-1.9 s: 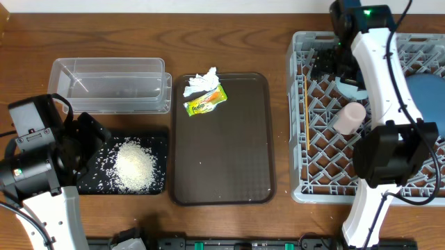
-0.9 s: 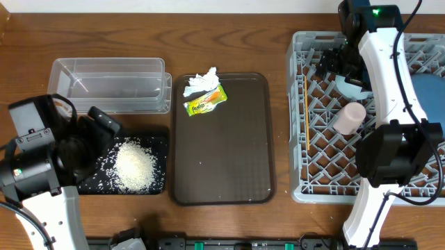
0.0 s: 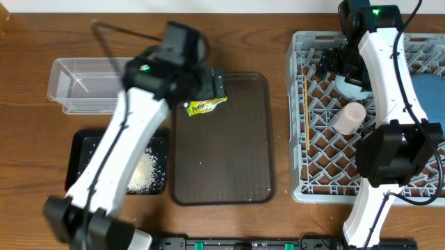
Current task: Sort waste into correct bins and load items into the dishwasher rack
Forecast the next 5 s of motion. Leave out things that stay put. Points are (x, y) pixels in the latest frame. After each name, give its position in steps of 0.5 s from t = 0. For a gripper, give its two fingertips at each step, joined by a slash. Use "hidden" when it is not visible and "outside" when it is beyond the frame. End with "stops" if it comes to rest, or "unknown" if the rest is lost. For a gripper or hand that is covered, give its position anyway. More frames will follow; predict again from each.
crumpled white napkin: hidden hidden hidden hidden hidden (202, 83) (202, 83) (202, 83) (202, 83) (193, 83) (193, 83)
robot's left gripper: (192, 87)/(226, 83) (199, 95)/(228, 97) (203, 103)/(227, 111) (207, 102)/(225, 109) (217, 107)/(217, 108) (230, 103)/(245, 111) (212, 91)/(232, 102) (214, 92)/(232, 104) (213, 92)/(225, 101) (220, 102)/(220, 102) (253, 98)/(254, 98)

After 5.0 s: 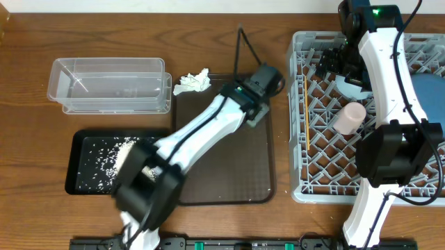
crumpled white napkin: (193, 83) (193, 83) (193, 83) (193, 83) (193, 83) hidden (192, 89) hidden (121, 75) (122, 80) (122, 80)
robot's left gripper: (253, 98)/(254, 98) (160, 38)/(161, 37) (97, 57)/(122, 40) (172, 46)/(199, 43) (192, 65)/(215, 74) (191, 79)/(213, 90) (199, 85)/(206, 89) (208, 76)/(209, 76) (130, 48)/(130, 47) (111, 70)/(128, 51) (96, 110)/(113, 87)

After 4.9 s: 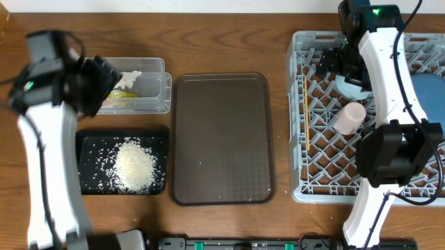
robot's left gripper: (100, 100)/(116, 77) (107, 185)/(132, 158) (114, 220)/(142, 194) (123, 178)/(159, 175) (145, 145)/(180, 156) (131, 145)/(166, 148) (112, 149)/(145, 142) stops
robot's right gripper: (325, 78)/(361, 89) (325, 78)/(361, 89) (325, 78)/(361, 89) (325, 78)/(361, 89) (325, 78)/(361, 89) (325, 78)/(361, 89) (325, 78)/(361, 89) (325, 78)/(361, 89) (325, 78)/(361, 89) (325, 78)/(361, 89) (353, 53)/(399, 71)

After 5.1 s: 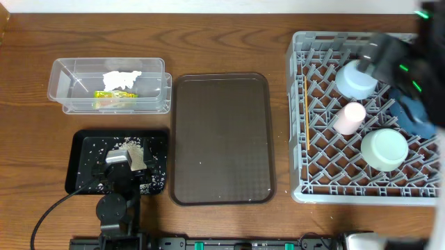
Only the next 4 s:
robot's right gripper: (375, 50)/(424, 71) (385, 96)/(430, 117) (342, 136)/(380, 139) (332, 134)/(370, 134) (328, 141)/(366, 141) (331, 141)/(371, 141) stops

